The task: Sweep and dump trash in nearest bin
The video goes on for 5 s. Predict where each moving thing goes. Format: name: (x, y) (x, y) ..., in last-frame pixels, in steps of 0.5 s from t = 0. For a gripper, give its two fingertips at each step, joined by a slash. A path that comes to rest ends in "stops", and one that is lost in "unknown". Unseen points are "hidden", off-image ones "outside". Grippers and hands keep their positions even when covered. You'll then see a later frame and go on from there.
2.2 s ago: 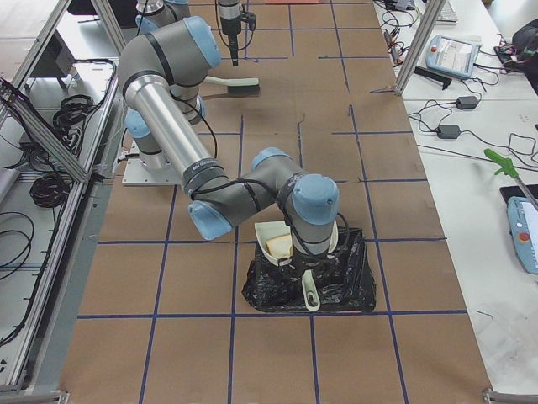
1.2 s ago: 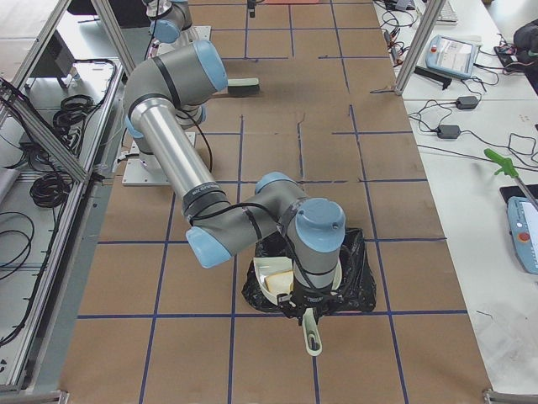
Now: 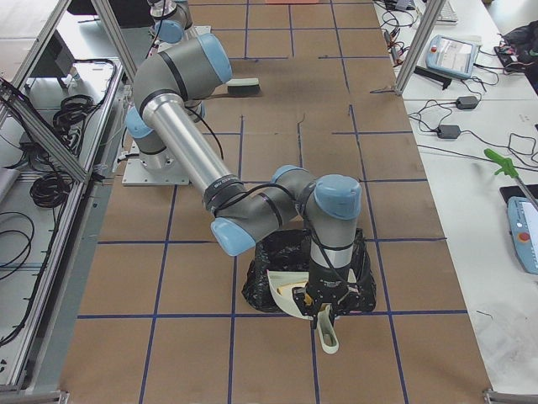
pale green dustpan: (309, 300) (310, 300) (311, 301) (312, 302) (309, 302) (307, 299) (304, 294) (301, 293) (302, 292) (308, 288) (314, 283)
white bread slice: (293, 291) (295, 289) (297, 286) (295, 287) (294, 283) (293, 279) (291, 273) stops
round yellow food item: (309, 296) (296, 273) (283, 252) stops
robot's left gripper: outside outside outside outside outside outside outside stops
robot's right gripper: (315, 328)/(329, 328) (316, 328)/(330, 328) (319, 325)/(333, 325) (322, 322)/(336, 323) (321, 320)/(335, 321) (316, 319)/(330, 320) (307, 308)/(322, 309) (305, 306)/(320, 308) (302, 307)/(317, 309) (303, 308)/(318, 310) (317, 304)/(332, 304)

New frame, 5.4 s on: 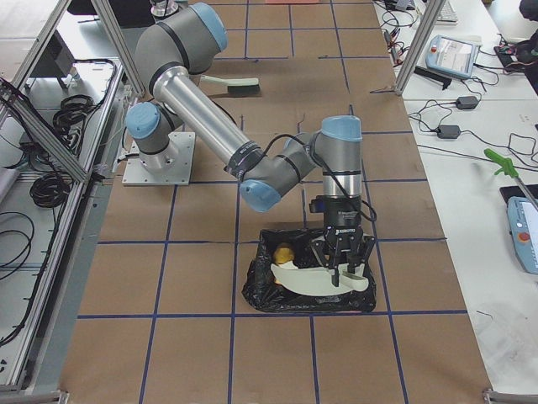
pale green dustpan: (319, 280) (322, 276) (321, 271) (320, 266) (321, 249) (326, 219) (331, 188) (335, 157) (335, 127) (335, 96) (330, 83)
robot's right gripper: (336, 289)/(350, 287) (343, 283)/(356, 281) (344, 280)/(357, 276) (341, 276)/(355, 274) (328, 260)/(343, 258) (304, 229)/(317, 228) (300, 202)/(312, 203) (311, 162)/(321, 163) (312, 124)/(320, 128) (305, 96)/(310, 101) (302, 77)/(305, 82)

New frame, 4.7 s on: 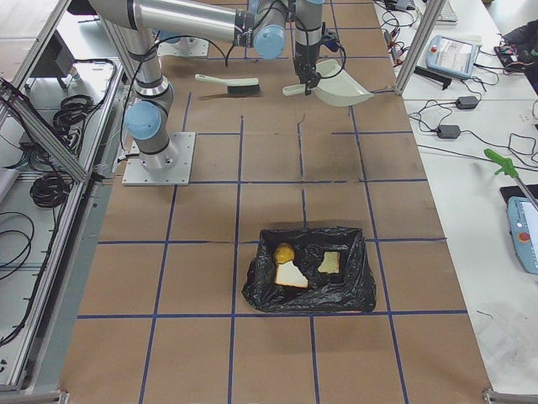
pale green dustpan: (335, 86) (328, 81) (322, 77) (321, 78) (323, 83) stops
robot's right gripper: (303, 89)/(308, 94) (300, 72)/(303, 77) (297, 66)/(298, 71) (295, 73)/(296, 77) (299, 79)/(300, 84) (301, 79)/(302, 84) (302, 80)/(303, 85) (304, 75)/(306, 87) (304, 68)/(307, 81) (301, 63)/(304, 77) (294, 66)/(297, 82)

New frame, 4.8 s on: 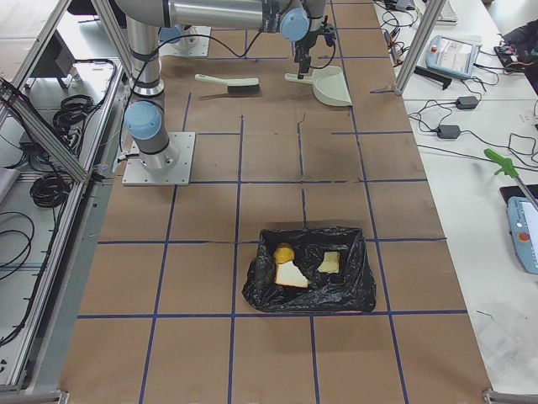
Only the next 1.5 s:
robot's right gripper: (297, 63)/(300, 78) (291, 66)/(293, 83) (282, 61)/(283, 77) (281, 60)/(282, 77)

